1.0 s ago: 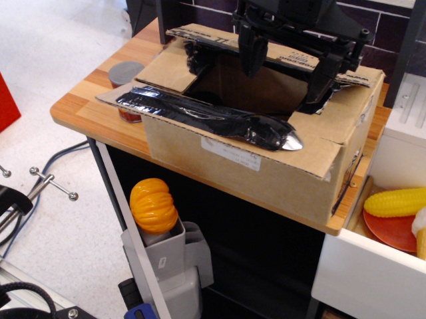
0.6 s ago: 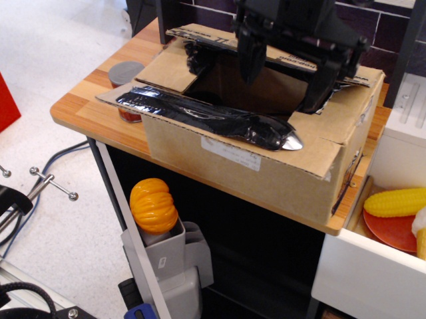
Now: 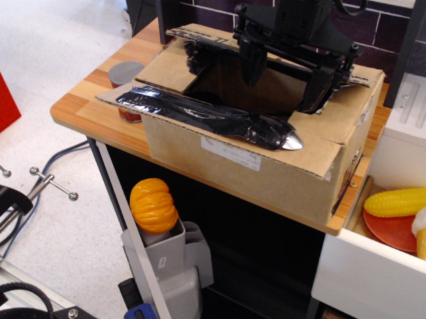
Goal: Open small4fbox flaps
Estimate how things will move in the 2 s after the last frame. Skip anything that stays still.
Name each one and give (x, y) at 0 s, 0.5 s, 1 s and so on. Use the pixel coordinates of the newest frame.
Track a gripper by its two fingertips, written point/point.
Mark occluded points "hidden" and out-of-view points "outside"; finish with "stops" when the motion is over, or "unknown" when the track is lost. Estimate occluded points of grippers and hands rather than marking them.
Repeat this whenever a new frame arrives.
taped cardboard box flap: (268, 56) (276, 42) (284, 28) (295, 24) (300, 25)
black robot gripper: (251, 86)/(306, 114) (258, 69)/(312, 97) (264, 52)/(317, 81) (278, 28)/(328, 57) (292, 28)/(337, 57)

